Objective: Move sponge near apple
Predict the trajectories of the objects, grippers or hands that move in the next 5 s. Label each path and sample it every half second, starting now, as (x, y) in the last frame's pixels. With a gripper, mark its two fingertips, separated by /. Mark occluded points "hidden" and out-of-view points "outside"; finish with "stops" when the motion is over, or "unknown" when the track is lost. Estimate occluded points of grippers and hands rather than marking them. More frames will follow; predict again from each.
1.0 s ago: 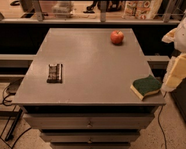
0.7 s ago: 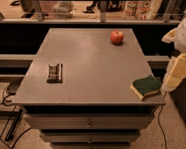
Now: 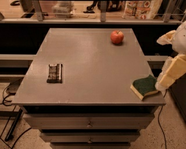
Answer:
green and yellow sponge: (146, 87) (146, 87) (146, 87) (146, 87) (146, 87) (146, 87) (146, 87) (146, 80) (148, 68) (149, 57) (148, 56)
robot gripper: (159, 88)/(158, 42) (153, 90)/(154, 48) (147, 95)/(151, 57) (142, 100)/(147, 65) (139, 102)/(145, 71) (138, 100)/(145, 75) (141, 94)/(145, 76) (140, 87)/(144, 71) (143, 73)/(146, 59) (144, 61)/(148, 49) (142, 60)/(147, 48)

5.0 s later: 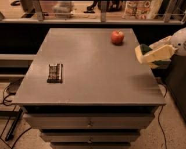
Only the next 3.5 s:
green and yellow sponge: (148, 56) (142, 50) (137, 42) (135, 38) (135, 37) (134, 38) (135, 41) (137, 44)
robot gripper: (142, 60)/(147, 48) (134, 52)/(141, 43) (129, 44)/(136, 37) (126, 39)/(134, 34) (126, 36)/(133, 32) (125, 37)/(132, 34) (125, 38)/(131, 35) (124, 39)/(131, 35)

